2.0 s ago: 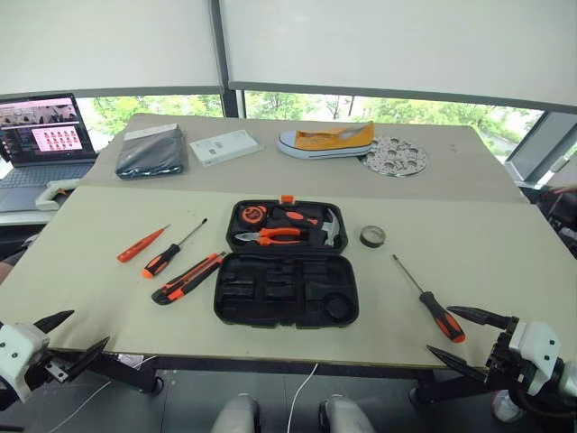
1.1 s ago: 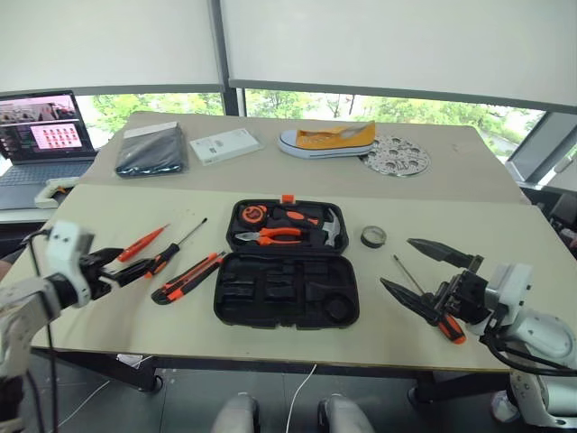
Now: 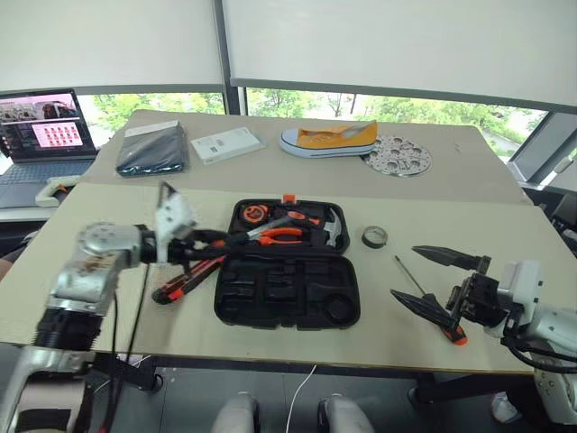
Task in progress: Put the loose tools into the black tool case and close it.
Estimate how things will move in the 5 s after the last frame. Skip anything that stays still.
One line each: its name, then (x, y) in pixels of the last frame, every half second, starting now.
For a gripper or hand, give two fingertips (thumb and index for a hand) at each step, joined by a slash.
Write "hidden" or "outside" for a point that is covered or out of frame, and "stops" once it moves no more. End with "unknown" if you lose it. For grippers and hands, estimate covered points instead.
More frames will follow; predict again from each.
black and orange flathead screwdriver: (245, 235) (263, 263) (267, 261) (268, 262) (270, 263) (270, 263) (270, 263) (270, 263) (268, 263) stops
black and orange Phillips screwdriver: (433, 304) (433, 304) (433, 304) (433, 304) (433, 304) (433, 304) (435, 305) (436, 307) (388, 287) (308, 254) (301, 272)
left gripper: (230, 235)/(234, 248) (245, 259)/(247, 269) (261, 255)/(262, 263) (267, 257)/(268, 261) (256, 269)/(257, 287) (235, 285)/(237, 326) (249, 284)/(249, 337) (255, 284)/(255, 339) (234, 276)/(243, 324) (204, 264)/(225, 300) (200, 274)/(221, 309)
right gripper: (412, 248)/(389, 290) (408, 253)/(389, 294) (403, 258)/(384, 300) (400, 261)/(381, 300) (432, 293)/(407, 323) (488, 345)/(451, 363) (462, 300)/(429, 320) (458, 303)/(435, 321) (411, 287)/(397, 302) (328, 252)/(326, 266) (320, 267)/(320, 279)

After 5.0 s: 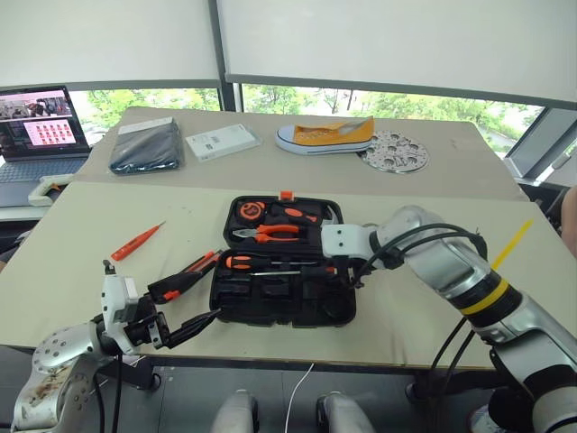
black and orange Phillips screwdriver: (301, 272) (296, 272) (297, 272) (288, 273) stops
orange voltage tester pen: (134, 244) (134, 244) (129, 245) (124, 247) (123, 247) (123, 247) (123, 247) (152, 253) (202, 262) (239, 275) (243, 276)
orange and black utility knife: (184, 277) (184, 277) (179, 279) (172, 280) stops
black tool case: (282, 263) (282, 263) (278, 262) (272, 262) stops
left gripper: (200, 274)/(221, 309) (201, 274)/(221, 310) (197, 276)/(216, 312) (192, 282)/(210, 316) (166, 276)/(188, 306) (116, 264)/(144, 283) (100, 242)/(131, 248) (141, 248)/(160, 251) (192, 256)/(202, 266) (236, 267)/(231, 284) (242, 268)/(240, 285)
right gripper: (320, 267)/(320, 279) (316, 266)/(317, 280) (299, 260)/(294, 269) (287, 266)/(285, 273) (301, 251)/(299, 262) (337, 233)/(326, 262) (361, 231)/(341, 272) (366, 234)/(348, 282) (378, 250)/(364, 299) (384, 263)/(375, 313) (373, 256)/(364, 306)

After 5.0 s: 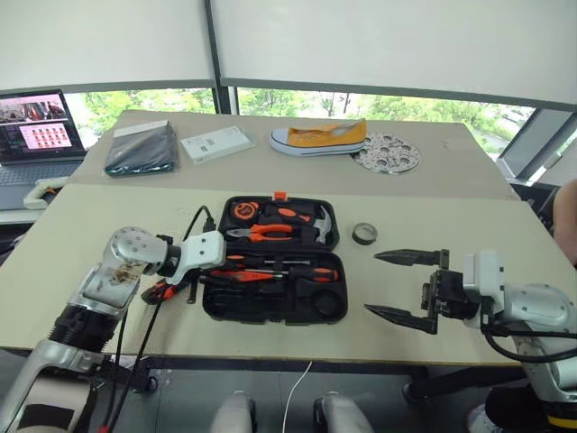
orange and black utility knife: (170, 281) (170, 281) (170, 281) (170, 281) (170, 281) (170, 281) (171, 280) (175, 276) (178, 272) (189, 274) (218, 286)
left gripper: (242, 268)/(240, 285) (243, 272)/(242, 288) (237, 263)/(238, 292) (243, 255)/(243, 274) (248, 276)/(248, 280) (227, 273)/(232, 281) (139, 256)/(161, 278) (156, 260)/(174, 277) (172, 264)/(187, 276) (187, 268)/(199, 280) (215, 277)/(220, 295)
right gripper: (373, 256)/(364, 306) (371, 256)/(362, 306) (368, 261)/(360, 310) (366, 262)/(358, 309) (362, 260)/(352, 305) (363, 257)/(353, 303) (365, 252)/(356, 301) (361, 254)/(353, 306) (356, 256)/(350, 310) (359, 260)/(353, 313) (368, 265)/(362, 318)

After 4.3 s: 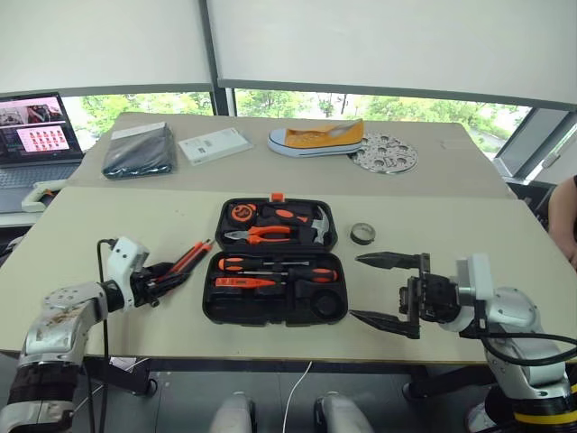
orange and black utility knife: (178, 269) (206, 281) (235, 294) (260, 308) (261, 309) (263, 309) (264, 309) (260, 309) stops
black tape roll: (363, 234) (363, 234) (363, 234) (363, 234) (363, 234) (363, 234) (363, 234) (358, 233) (354, 232) (354, 231) (346, 239)
left gripper: (176, 264)/(190, 274) (204, 274)/(211, 289) (231, 283)/(232, 304) (255, 281)/(250, 319) (257, 268)/(256, 297) (264, 281)/(263, 299) (271, 295)/(271, 302) (223, 260)/(235, 282) (205, 248)/(220, 281) (218, 253)/(232, 289) (228, 261)/(240, 301)
right gripper: (355, 258)/(349, 311) (365, 263)/(359, 316) (374, 268)/(368, 321) (380, 272)/(375, 325) (375, 270)/(370, 322) (377, 269)/(370, 319) (379, 268)/(370, 316) (429, 268)/(404, 298) (419, 250)/(395, 272) (382, 240)/(368, 253) (346, 241)/(340, 249)
human hand on the right: outside outside outside (575, 255)/(574, 265) (575, 251)/(572, 260) outside outside (560, 237)/(556, 249) (564, 243)/(560, 254) (569, 246)/(564, 257) (574, 249)/(569, 260)

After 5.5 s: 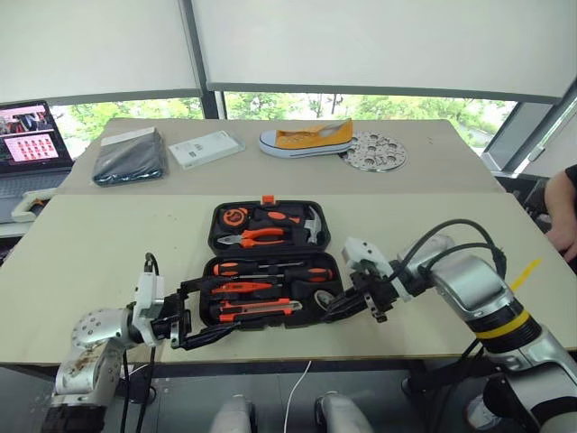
black and orange flathead screwdriver: (256, 267) (256, 267) (256, 267) (260, 270) (265, 274) (268, 278) (268, 278) (269, 276) (274, 273) (281, 271) hidden
black and orange Phillips screwdriver: (289, 275) (289, 275) (289, 275) (294, 279) (301, 284) (303, 289) (303, 289) (305, 287) (308, 283) (315, 283) hidden
orange voltage tester pen: (245, 288) (245, 288) (245, 288) (249, 290) (254, 295) (256, 298) (256, 298) (258, 297) (262, 292) (269, 290) hidden
orange and black utility knife: (257, 309) (257, 309) (257, 309) (261, 313) (267, 320) (270, 324) (270, 324) (271, 322) (276, 317) (282, 314) hidden
black tape roll: (325, 301) (329, 299) (325, 302) (330, 307) (338, 314) (341, 320) (341, 320) (342, 319) (347, 313) (353, 313) hidden
black tool case: (271, 266) (271, 266) (271, 266) (277, 269) (283, 274) (286, 278) (286, 278) (287, 276) (294, 274) (302, 280) (305, 289)
left gripper: (233, 279)/(242, 323) (231, 279)/(240, 322) (199, 260)/(206, 275) (205, 256)/(209, 260) (215, 260)/(220, 265) (194, 256)/(207, 264) (215, 241)/(224, 247) (232, 232)/(232, 238) (227, 236)/(228, 244) (217, 254)/(222, 266) (201, 254)/(211, 268)
right gripper: (327, 308)/(321, 319) (330, 302)/(325, 316) (345, 262)/(343, 269) (344, 253)/(344, 257) (347, 256)/(344, 264) (369, 244)/(358, 259) (356, 235)/(347, 246) (343, 237)/(341, 244) (352, 238)/(347, 244) (371, 249)/(362, 256) (389, 282)/(385, 288)
human hand on the right: (561, 247)/(567, 261) (559, 244)/(567, 257) outside outside outside outside (554, 235)/(567, 251) (564, 237)/(572, 249) (570, 242)/(575, 251) (572, 249)/(575, 260) (572, 252)/(575, 266)

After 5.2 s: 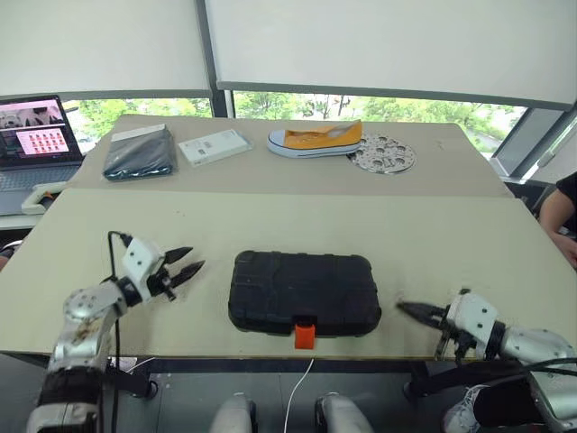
black tool case: (304, 294) (298, 290) (297, 274) (302, 274) (301, 275) (296, 276) (297, 277) (297, 276) (286, 272) (279, 270) (274, 268)
left gripper: (193, 248)/(205, 261) (237, 252)/(238, 257) (230, 273)/(231, 278) (270, 248)/(273, 253) (311, 259)/(312, 262) (307, 262)/(307, 265) (309, 261)/(309, 265) (308, 260)/(309, 263) (299, 259)/(300, 262) stops
right gripper: (397, 304)/(397, 308) (352, 327)/(351, 331) (352, 276)/(352, 280) (370, 288)/(370, 291) (340, 297)/(340, 300) (328, 302)/(328, 306) (331, 301)/(331, 305) (331, 300)/(331, 303) (321, 292)/(321, 296) (313, 291)/(313, 295) (307, 287)/(307, 290)
human hand on the right: (571, 252)/(575, 267) (568, 253)/(573, 267) (570, 253)/(575, 268) (572, 253)/(575, 266) (572, 253)/(575, 268) (572, 260)/(575, 274) (572, 260)/(575, 274) (572, 261)/(575, 274) (559, 258)/(566, 273) (554, 254)/(562, 269) (550, 253)/(558, 267)

